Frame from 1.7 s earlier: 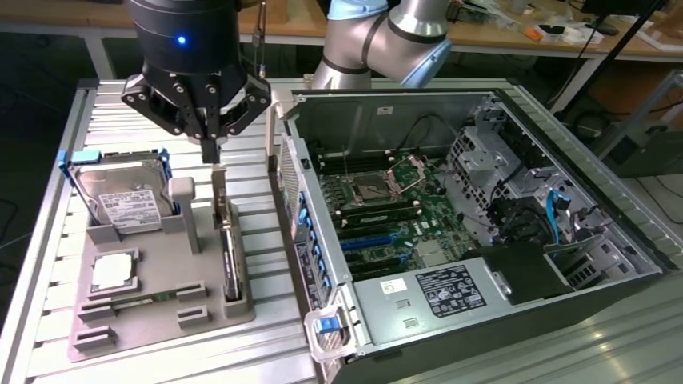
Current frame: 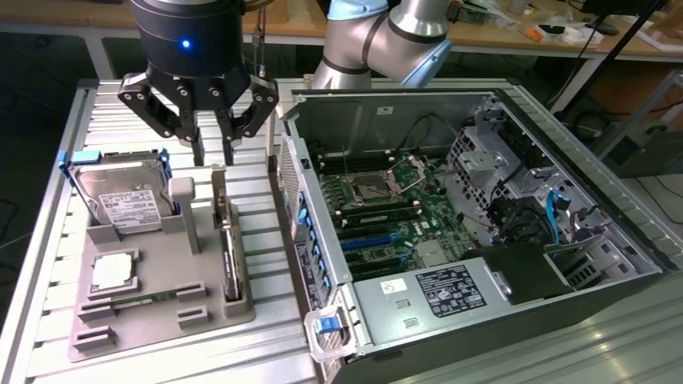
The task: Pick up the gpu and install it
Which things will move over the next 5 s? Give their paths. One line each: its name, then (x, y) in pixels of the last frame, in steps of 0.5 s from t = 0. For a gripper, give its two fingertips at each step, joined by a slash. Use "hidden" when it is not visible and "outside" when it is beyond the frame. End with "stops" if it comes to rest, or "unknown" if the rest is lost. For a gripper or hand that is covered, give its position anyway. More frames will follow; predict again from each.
gripper: (224, 158)/(205, 159) (230, 158)/(199, 158) (230, 159)/(199, 159) (231, 163)/(200, 164) (232, 166)/(201, 166) (232, 168)/(202, 169) (232, 172)/(202, 173) (233, 176)/(203, 177) (234, 185)/(205, 186) stops

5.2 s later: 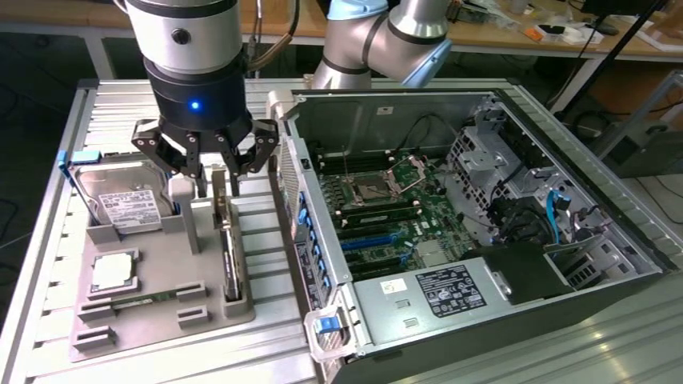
gripper: (234, 189)/(205, 191) (235, 193)/(206, 195) (236, 198)/(207, 199) (238, 201)/(210, 203) (240, 204)/(212, 206) (243, 206)/(215, 208) (245, 208)/(217, 210) stops

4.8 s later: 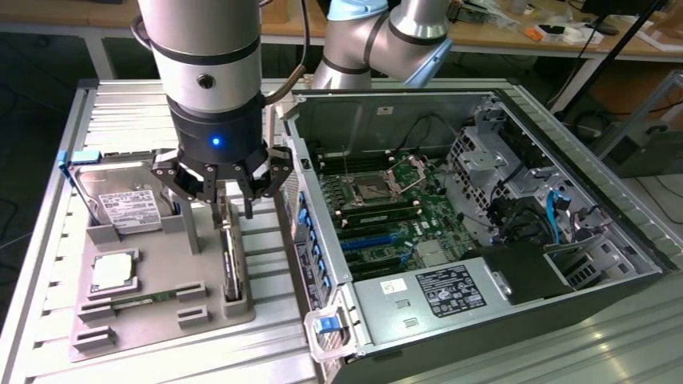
gripper: (248, 212)/(220, 213) (248, 213)/(220, 215) (248, 217)/(220, 219) (248, 219)/(221, 221) (248, 222)/(221, 224) (249, 224)/(221, 226) (249, 226)/(221, 228) (249, 228)/(222, 230) (249, 230)/(222, 232) stops

